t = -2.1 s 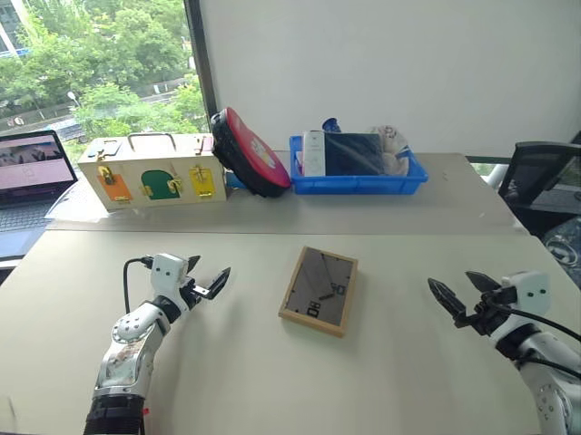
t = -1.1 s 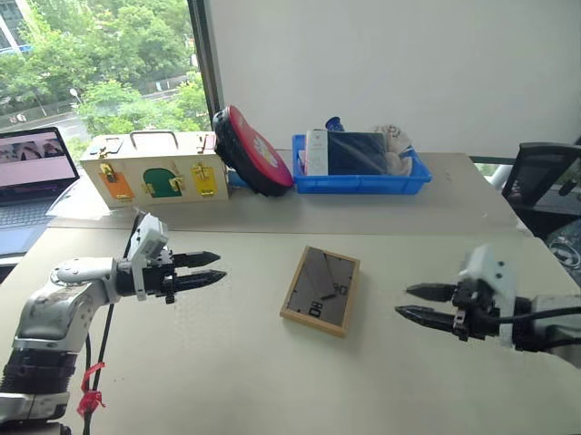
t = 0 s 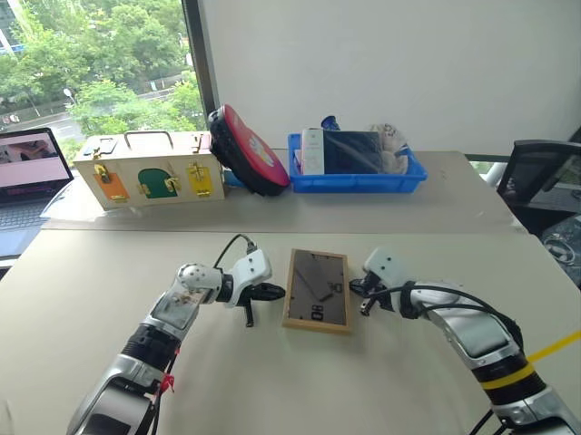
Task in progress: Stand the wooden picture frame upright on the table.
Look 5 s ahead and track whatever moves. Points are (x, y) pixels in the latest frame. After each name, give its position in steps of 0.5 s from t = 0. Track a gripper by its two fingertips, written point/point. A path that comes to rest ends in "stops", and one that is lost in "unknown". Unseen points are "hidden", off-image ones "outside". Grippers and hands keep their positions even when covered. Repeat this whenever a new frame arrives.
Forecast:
wooden picture frame: (318, 291) (292, 309) (290, 310) (290, 310) (295, 309) (299, 308) (295, 309) (292, 312) (284, 310) (293, 313) (297, 315)
left gripper: (285, 294)/(283, 290) (262, 315)/(260, 310) (242, 305)/(238, 300) (212, 308)/(204, 299) (248, 314)/(241, 311) (284, 320)/(278, 322) (305, 325)/(298, 329) (299, 337)/(292, 338) (289, 332)/(282, 334) (297, 338)/(290, 340) (299, 341)/(293, 343)
right gripper: (350, 286)/(350, 283) (321, 300)/(322, 297) (330, 312)/(332, 309) (350, 303)/(352, 299) (342, 307)/(344, 303) (334, 312)/(335, 307) (325, 314)/(327, 311) (334, 303)/(336, 300) (342, 273)/(346, 262) (297, 298)/(306, 271) (290, 313)/(298, 284)

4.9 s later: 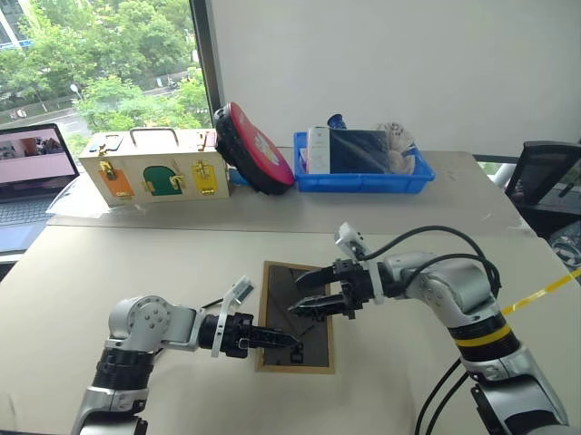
wooden picture frame: (296, 316) (300, 312) (301, 307) (297, 298) (292, 290) (293, 290) (295, 293) (304, 267) (326, 208) (297, 250) (295, 269)
left gripper: (299, 342)/(292, 343) (301, 337)/(295, 339) (303, 332)/(296, 334) (297, 322)/(290, 325) (292, 313)/(284, 316) (292, 312)/(285, 316) (294, 314)/(287, 318) (281, 309)/(273, 310) (237, 308)/(234, 282) (246, 301)/(239, 275) (248, 291)/(239, 267)
right gripper: (288, 310)/(295, 283) (299, 327)/(311, 287) (316, 330)/(328, 283) (341, 312)/(346, 269) (365, 294)/(365, 254) (346, 293)/(344, 267) (322, 285)/(317, 272) (328, 268)/(326, 255) (338, 231)/(346, 215) (316, 266)/(322, 256) (316, 282)/(321, 271)

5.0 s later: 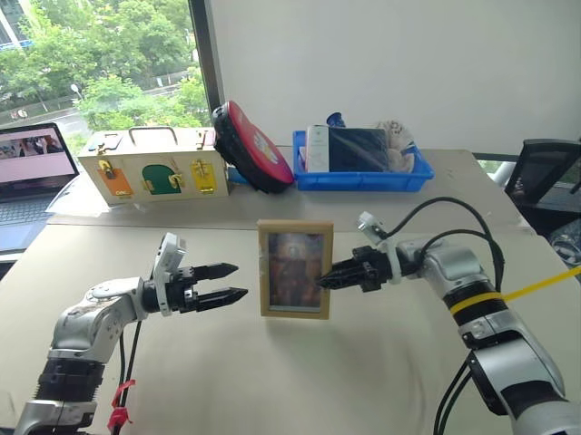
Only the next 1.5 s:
right gripper: (316, 282)/(321, 271) (316, 289)/(322, 277) (325, 301)/(330, 284) (340, 308)/(342, 284)

